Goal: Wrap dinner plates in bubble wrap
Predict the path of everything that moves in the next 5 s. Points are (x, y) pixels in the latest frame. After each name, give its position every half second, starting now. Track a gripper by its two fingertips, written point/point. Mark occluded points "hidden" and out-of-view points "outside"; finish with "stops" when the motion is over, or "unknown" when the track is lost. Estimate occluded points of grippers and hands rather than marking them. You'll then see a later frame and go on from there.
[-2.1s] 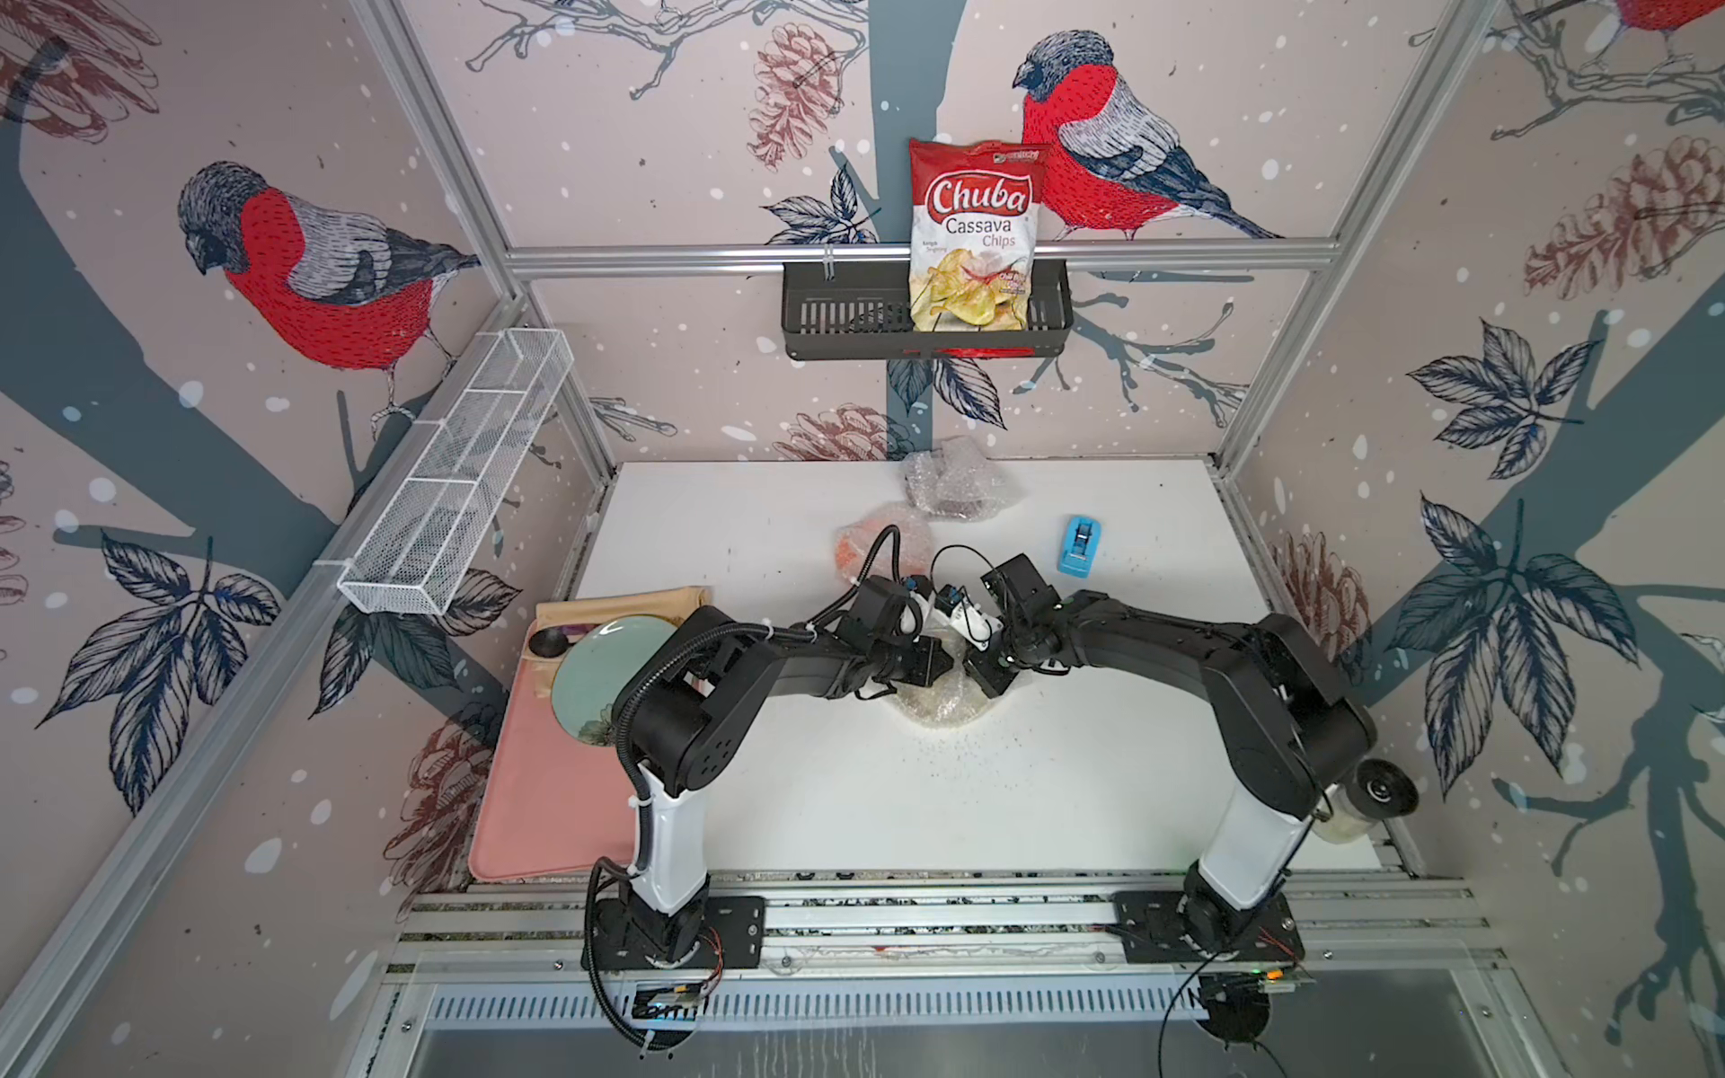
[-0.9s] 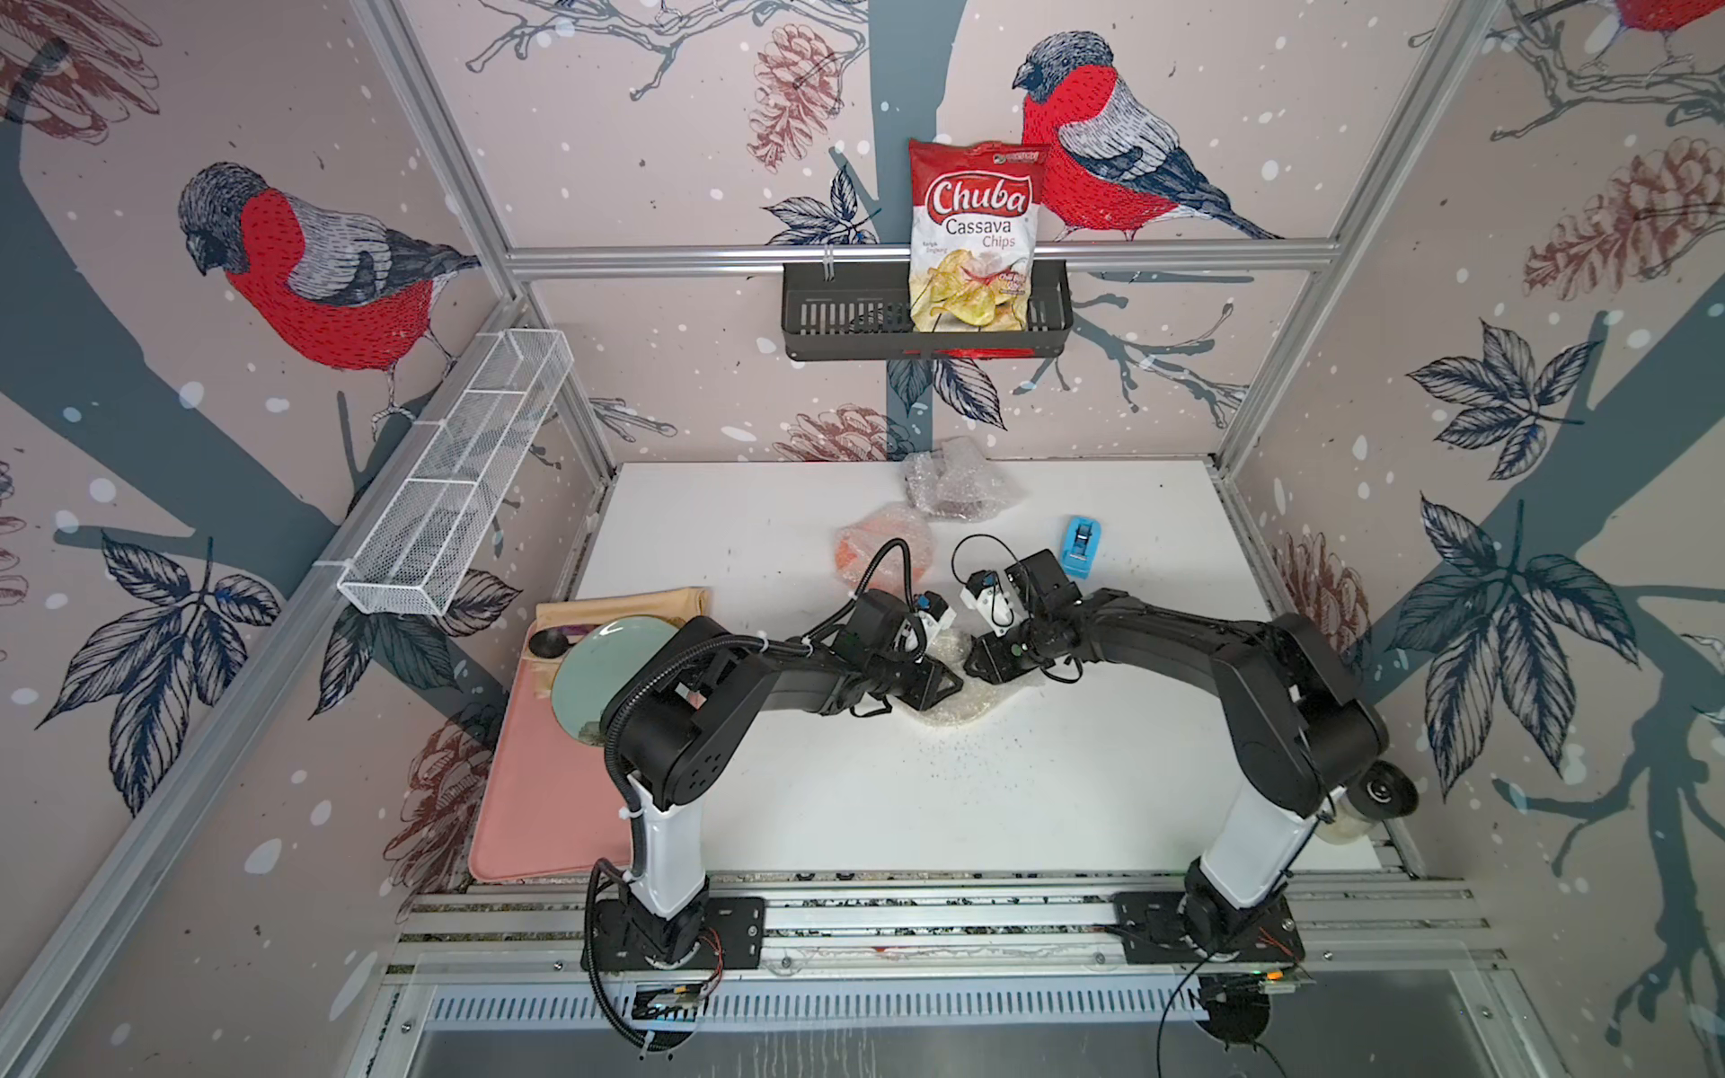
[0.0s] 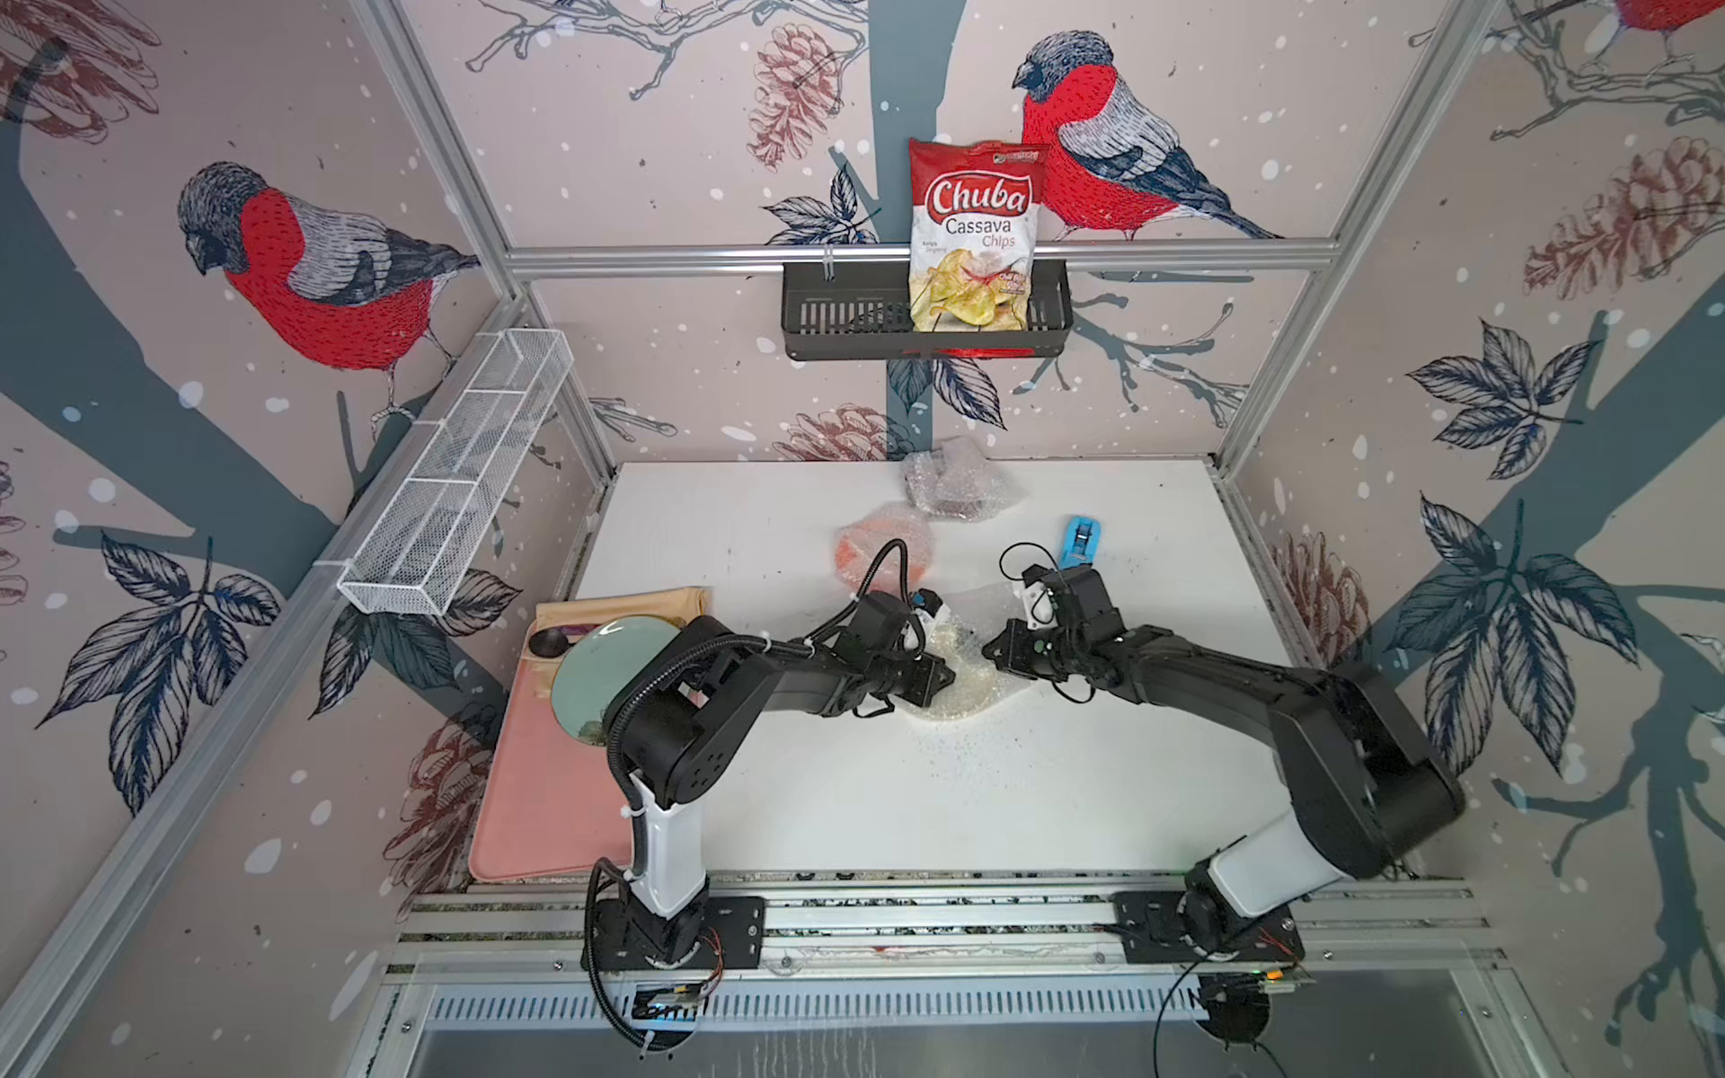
cream dinner plate: (943, 679) (943, 679) (942, 678) (939, 677) (930, 676) (921, 680) (921, 688) (921, 691) (913, 696) (895, 706) (888, 709)
clear bubble wrap sheet: (973, 655) (977, 653) (971, 652) (951, 650) (934, 657) (924, 664) (924, 670) (923, 675) (914, 680) (889, 688) (881, 694)
robot's left gripper: (950, 675)/(952, 675) (949, 673)/(950, 674) (950, 672)/(952, 673) (950, 671)/(952, 671) (947, 674)/(949, 674) (932, 663)/(954, 662) (919, 670)/(923, 669) (919, 669)/(926, 669) (905, 676)/(907, 676) (895, 691)/(896, 690) (864, 670)/(902, 646)
robot's right gripper: (984, 651)/(985, 651) (1050, 633)/(1091, 659) (1043, 659)/(1053, 668) (995, 642)/(995, 642) (951, 684)/(951, 684) (940, 682)/(941, 682) (928, 669)/(950, 666) (923, 624)/(941, 623) (924, 617)/(924, 617) (918, 699)/(918, 698) (907, 699)/(907, 699)

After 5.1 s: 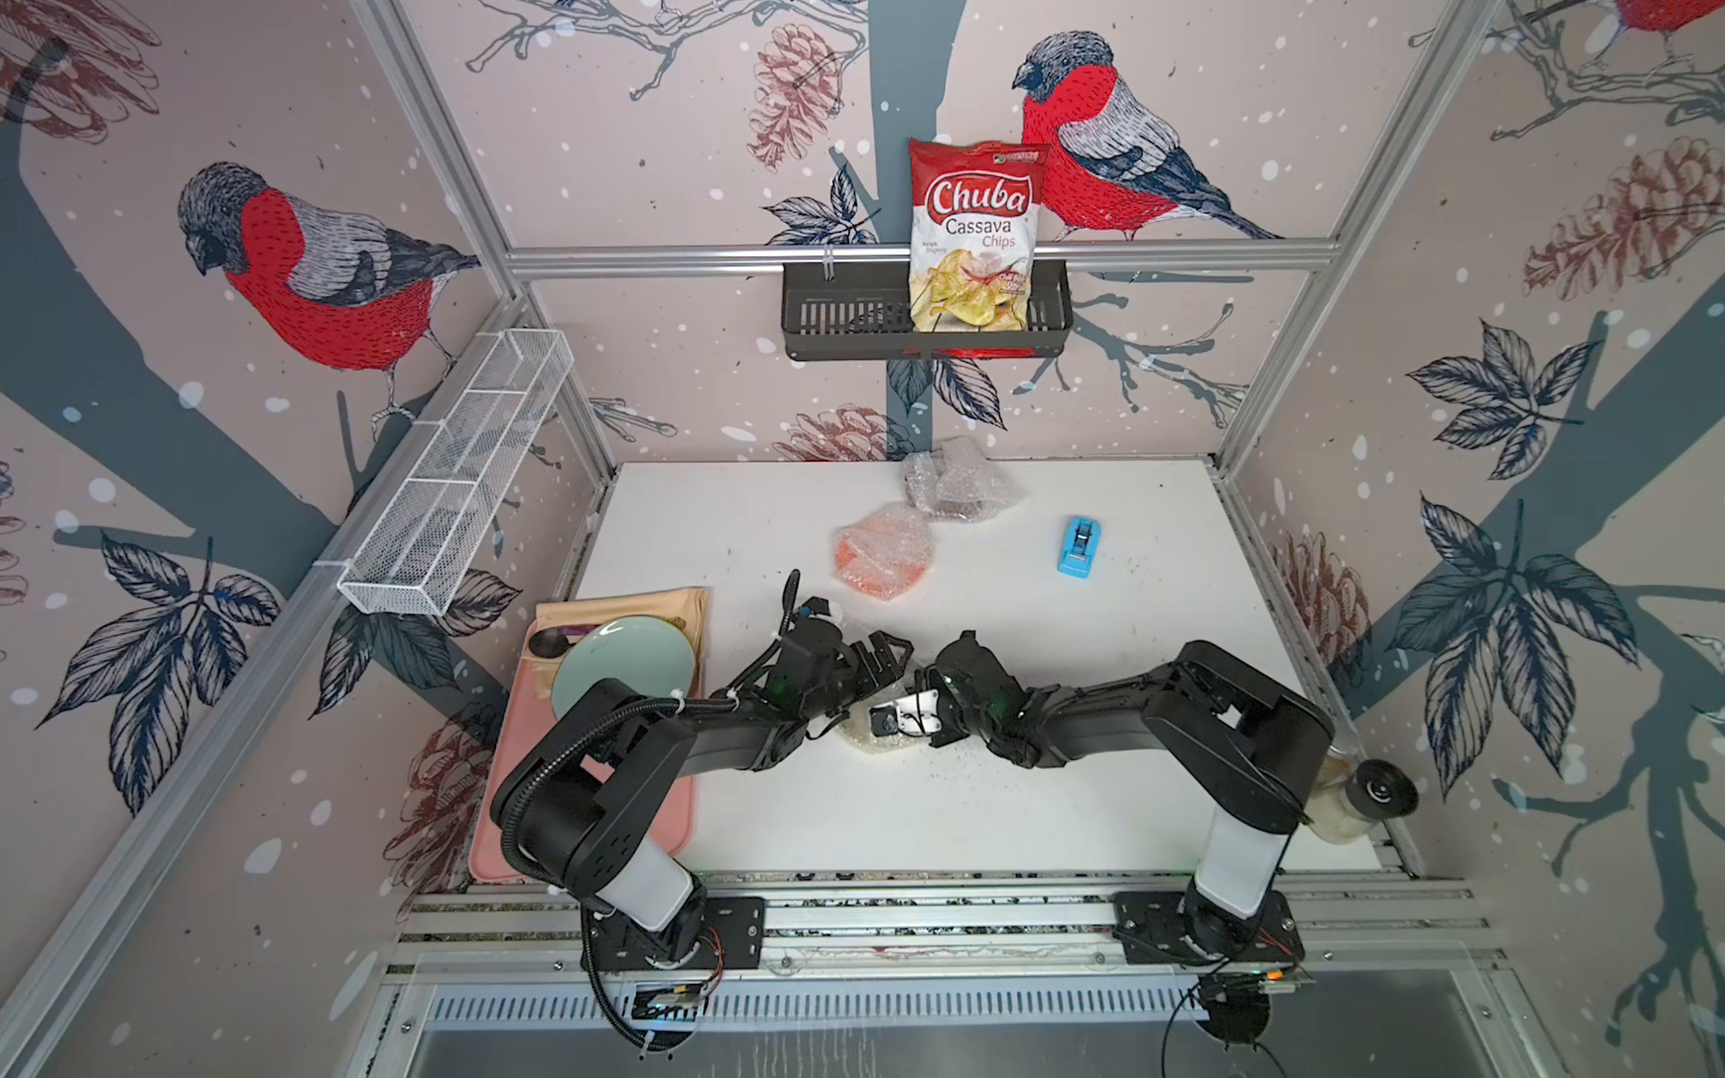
robot's left gripper: (869, 670)/(909, 645) (892, 685)/(902, 679) (900, 690)/(902, 689) (898, 692)/(900, 691) (890, 688)/(901, 682) (763, 678)/(810, 651) (800, 648)/(821, 636) (845, 614)/(845, 614) (906, 712)/(910, 715) (875, 689)/(898, 703) (832, 664)/(885, 676)
robot's right gripper: (907, 700)/(907, 699) (913, 702)/(912, 696) (935, 656)/(971, 596) (931, 617)/(931, 617) (903, 705)/(904, 705) stops

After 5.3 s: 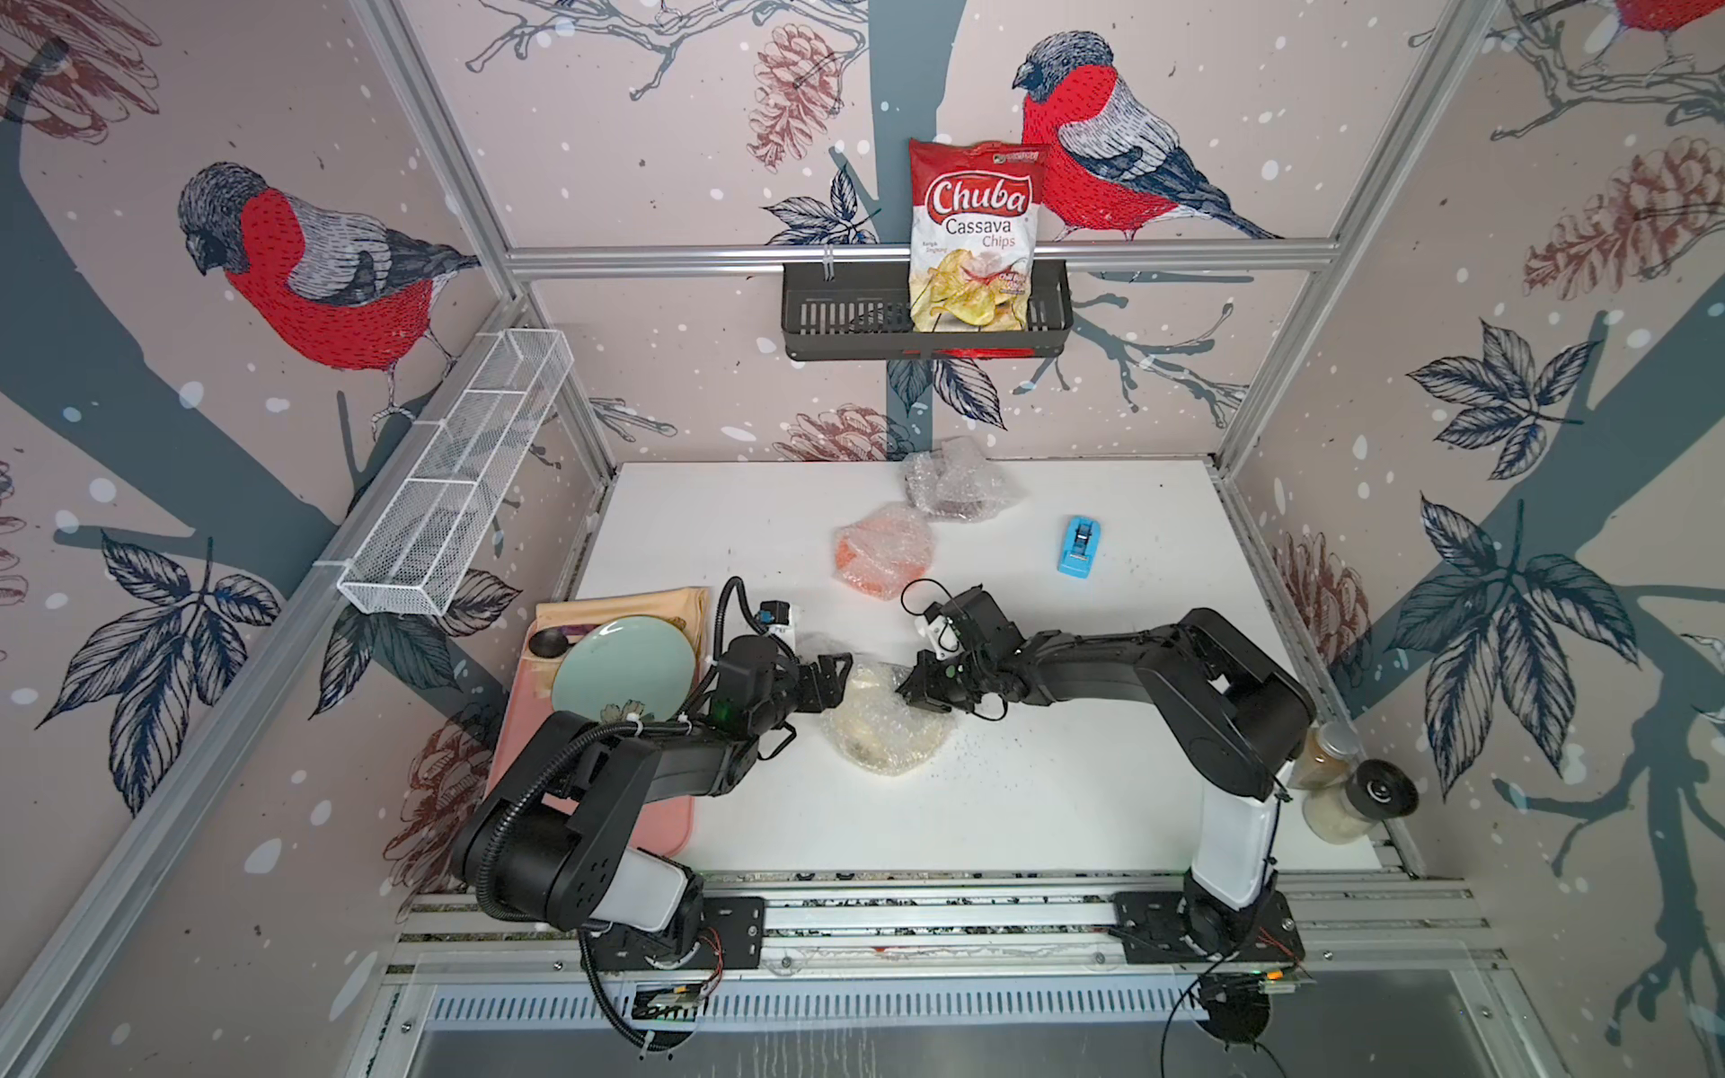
cream dinner plate: (889, 725) (889, 725) (898, 728) (920, 734) (932, 738) (937, 736) (939, 718) (941, 684) stops
clear bubble wrap sheet: (884, 709) (877, 707) (886, 711) (918, 723) (932, 727) (937, 726) (939, 709) (943, 675) stops
robot's left gripper: (810, 657)/(850, 657) (807, 647)/(827, 647) (853, 640)/(853, 640) (933, 717)/(942, 724) (944, 718)/(952, 726) (954, 721)/(962, 730) (962, 712)/(977, 732) (923, 615)/(960, 624) (934, 672)/(941, 672) (937, 675)/(943, 675) (939, 686)/(945, 688)
robot's right gripper: (899, 703)/(899, 703) (899, 703)/(900, 703) (900, 701)/(900, 702) (910, 703)/(911, 703) (962, 690)/(1010, 715) (941, 715)/(978, 739) (965, 728)/(967, 729) (966, 689)/(968, 692) (962, 659)/(979, 696) (970, 635)/(1016, 652) (968, 677)/(973, 679)

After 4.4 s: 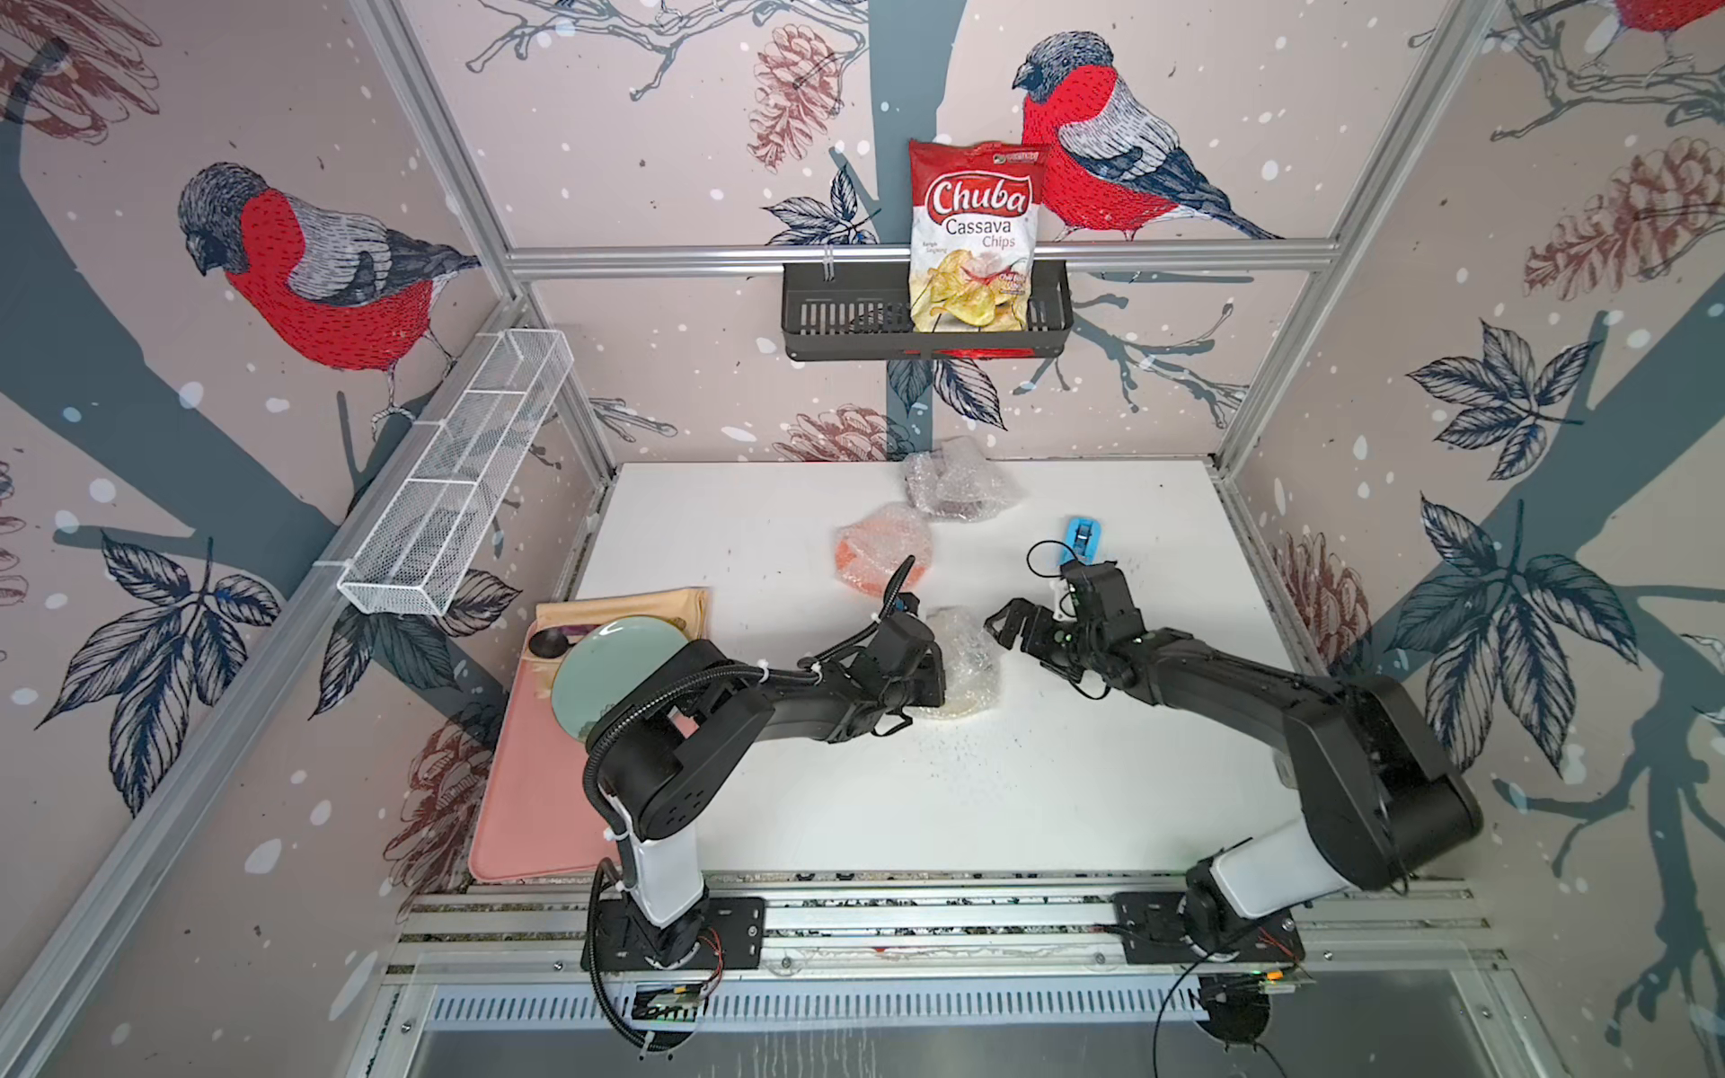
robot's left gripper: (936, 674)/(942, 674) (939, 678)/(944, 678) (924, 651)/(940, 656) (951, 701)/(958, 704) (952, 706)/(954, 707) (945, 667)/(956, 671) (955, 699)/(956, 699) stops
robot's right gripper: (986, 625)/(1031, 649) (962, 669)/(977, 672) (967, 682)/(972, 685) (967, 669)/(976, 676) (955, 655)/(981, 675) (972, 672)/(976, 675) (972, 668)/(982, 676) (1073, 572)/(1101, 588) (1082, 540)/(1094, 545) (1072, 543)/(1082, 546) (1071, 547)/(1080, 550)

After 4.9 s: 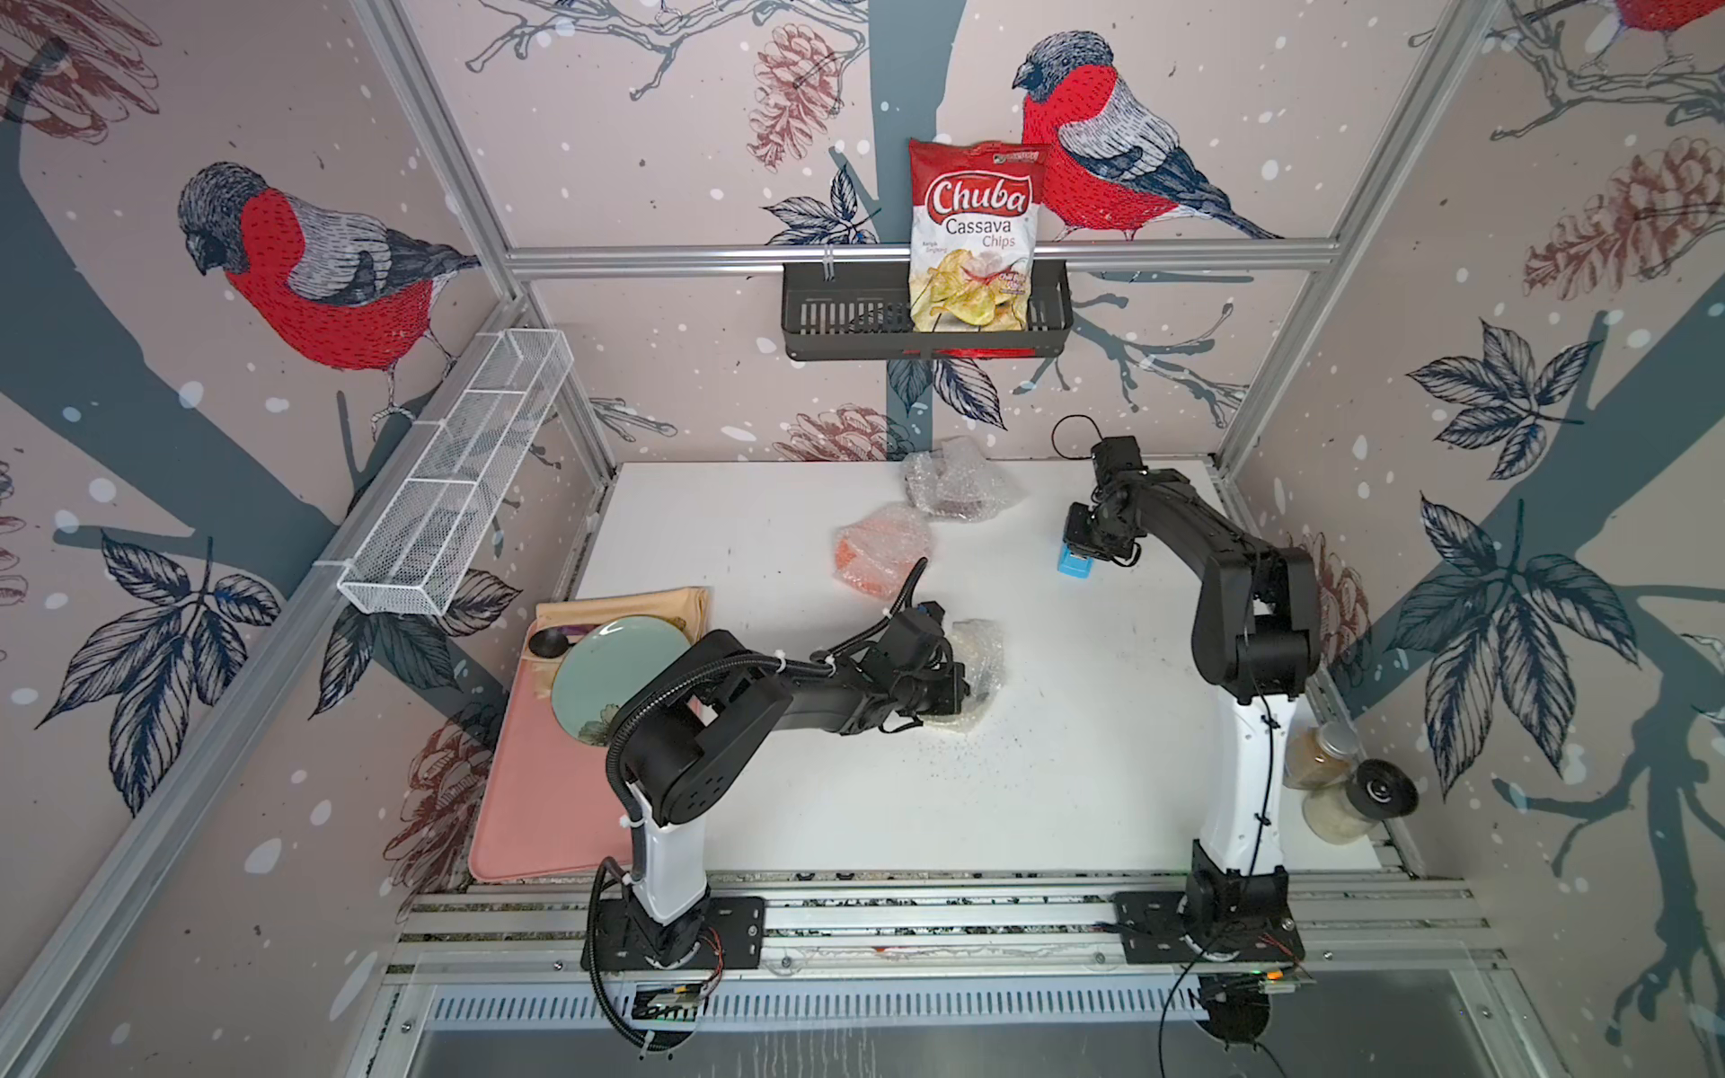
robot's right gripper: (1071, 547)/(1081, 550) (1074, 547)/(1075, 548) (1083, 540)/(1083, 541) (1062, 592)/(1062, 593) (1052, 693)/(1052, 694) (1022, 626)/(1080, 644) (1060, 592)/(1096, 610) (1058, 577)/(1079, 587) (1061, 561)/(1069, 566) (1069, 564)/(1070, 564) (1082, 580)/(1083, 580)

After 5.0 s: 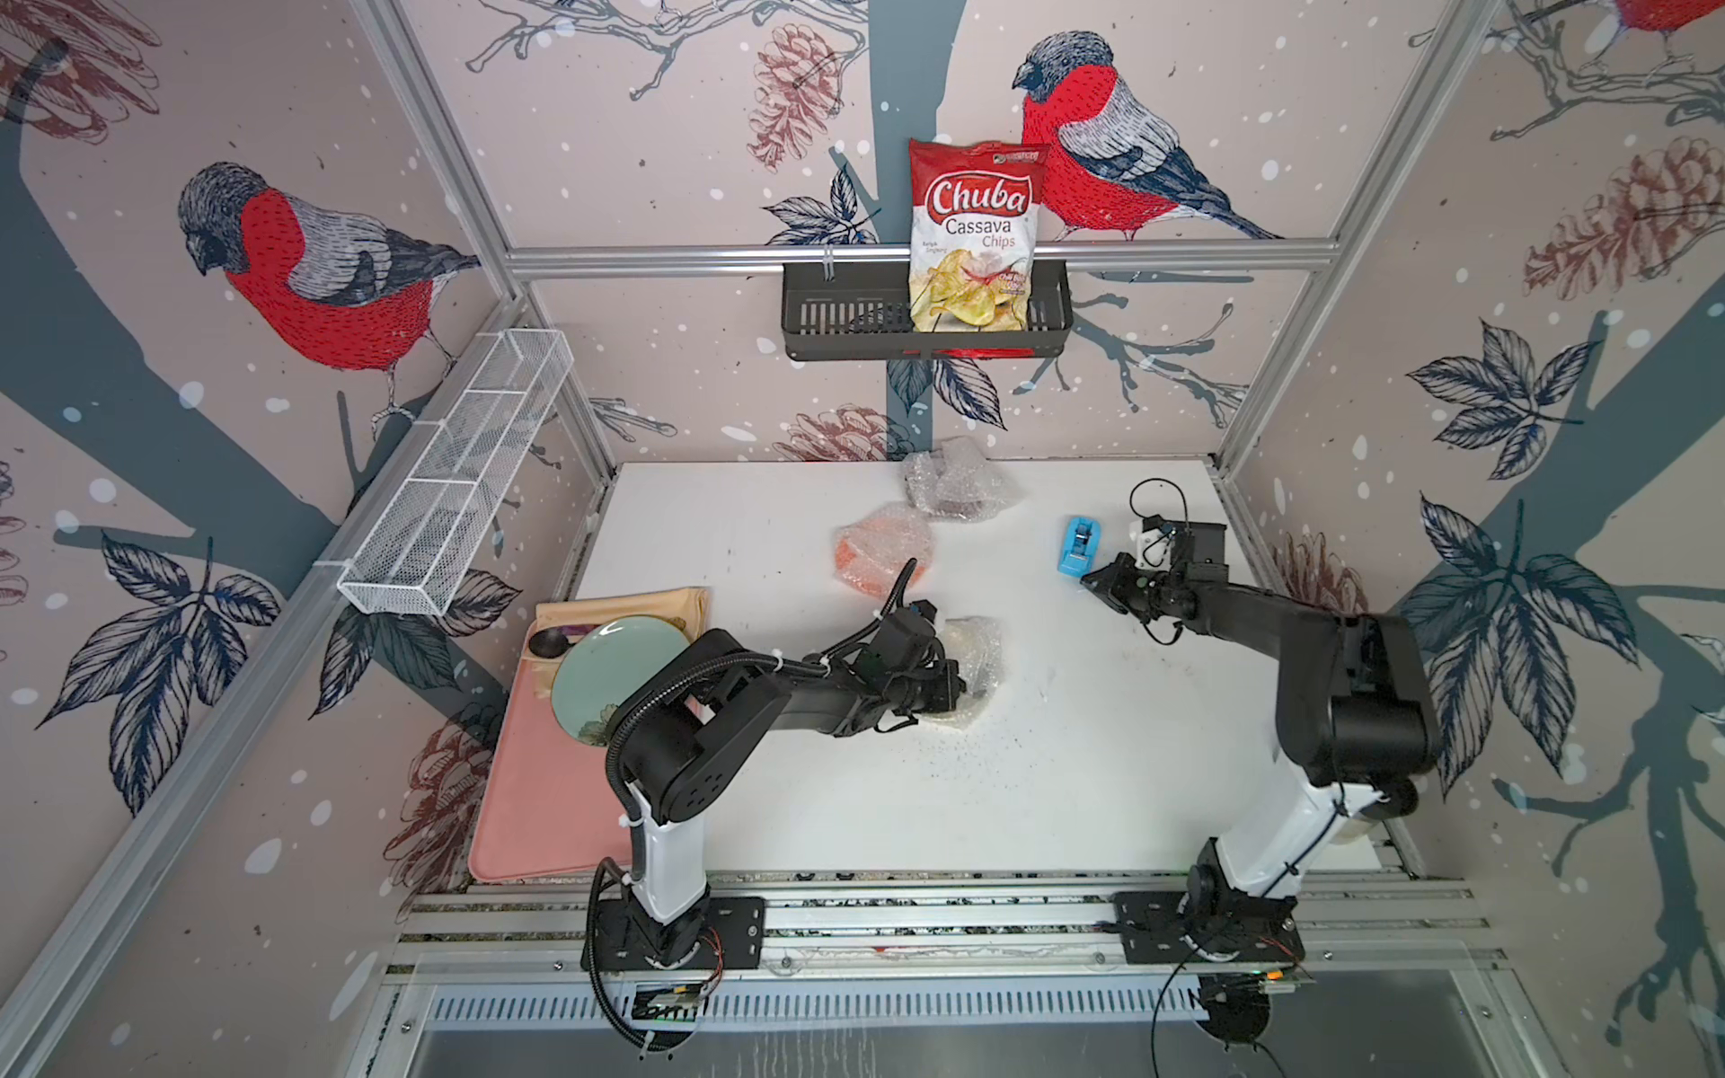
robot's left gripper: (960, 688)/(961, 688) (952, 679)/(953, 680) (949, 682)/(950, 682) (947, 688)/(947, 688) (946, 689)/(946, 689) (933, 696)/(934, 696) (929, 651)/(940, 655) (939, 674)/(941, 674) stops
robot's right gripper: (1082, 580)/(1083, 580) (1054, 626)/(1054, 626) (977, 663)/(977, 662) (935, 642)/(935, 642) (936, 627)/(936, 627) (938, 635)/(938, 635) (937, 636)/(937, 635) (934, 634)/(935, 633) (945, 611)/(969, 606) (940, 649)/(941, 649) (941, 646)/(941, 646)

